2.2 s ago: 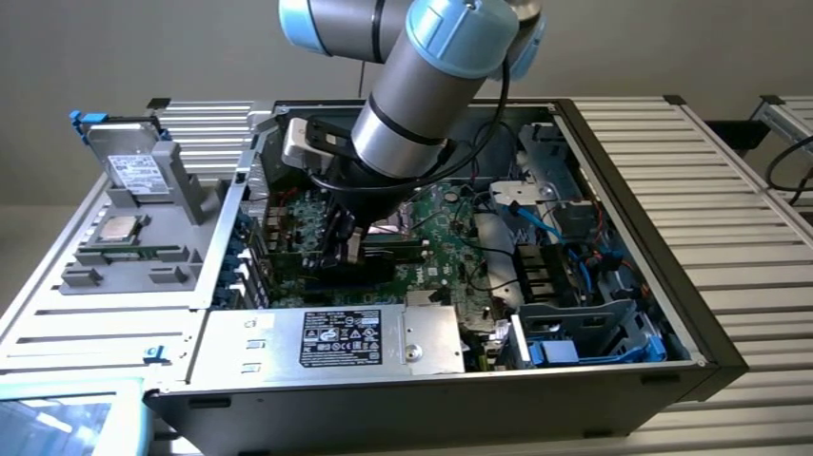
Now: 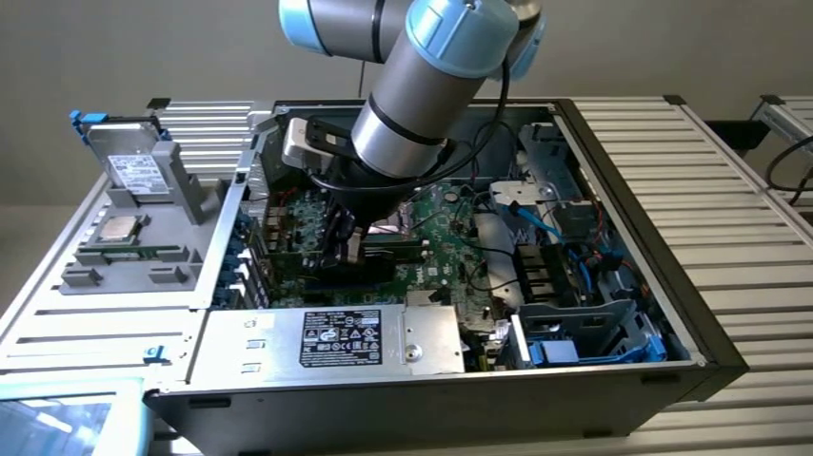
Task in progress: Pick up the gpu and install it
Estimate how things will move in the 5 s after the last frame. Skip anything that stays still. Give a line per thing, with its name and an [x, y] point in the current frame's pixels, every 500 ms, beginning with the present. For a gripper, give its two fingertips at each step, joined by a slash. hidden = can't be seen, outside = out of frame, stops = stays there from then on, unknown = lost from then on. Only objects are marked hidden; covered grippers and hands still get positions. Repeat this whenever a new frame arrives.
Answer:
gripper: [322, 259]/[321, 271] [322, 259]/[321, 271] [322, 259]/[321, 271] [322, 259]/[321, 271] [322, 259]/[321, 271] [322, 258]/[321, 272] [322, 256]/[321, 274] [322, 253]/[321, 276] [321, 243]/[320, 266] [324, 237]/[324, 260] [324, 235]/[324, 251]

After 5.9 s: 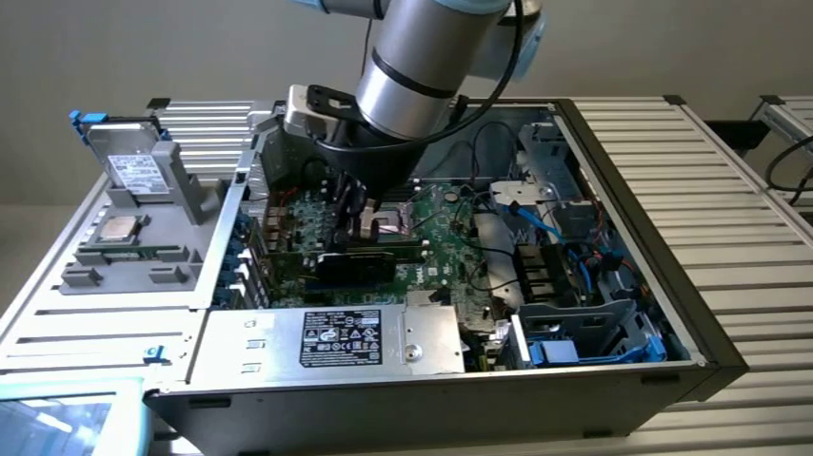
gripper: [335, 246]/[335, 248] [342, 245]/[342, 246] [348, 244]/[348, 245] [356, 246]/[356, 247] [362, 246]/[362, 247] [364, 242]/[364, 243] [368, 241]/[368, 243] [371, 244]/[372, 245] [373, 244]/[374, 245] [381, 243]/[381, 244] [383, 237]/[383, 239]

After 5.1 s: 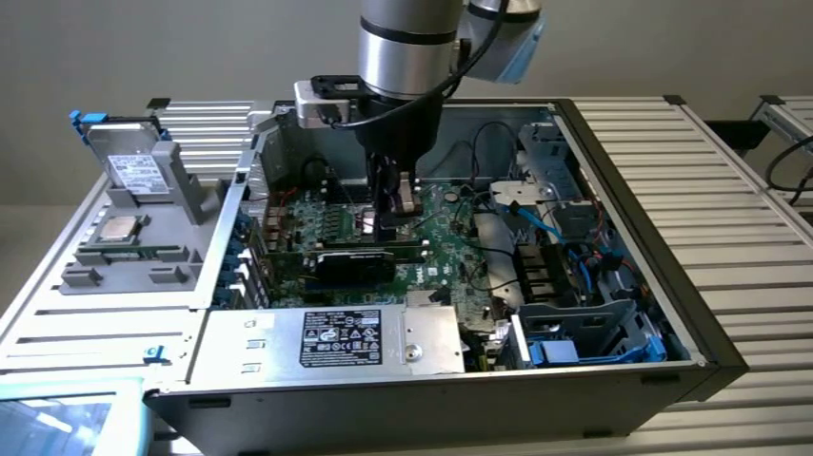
gripper: [383, 236]/[384, 237] [387, 227]/[387, 228] [383, 224]/[384, 225] [370, 225]/[370, 226] [370, 225]/[370, 226] [370, 225]/[370, 226] [370, 225]/[370, 226] [362, 225]/[362, 226] [343, 225]/[343, 226] [328, 229]/[328, 230] [326, 241]/[327, 242]

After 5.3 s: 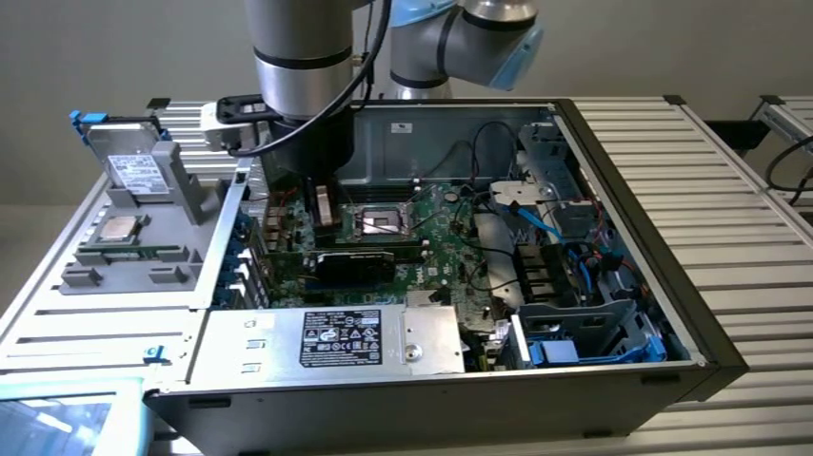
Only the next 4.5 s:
gripper: [324, 241]/[324, 242] [311, 241]/[312, 242] [310, 241]/[310, 243] [308, 242]/[309, 244] [308, 245]/[309, 246] stops

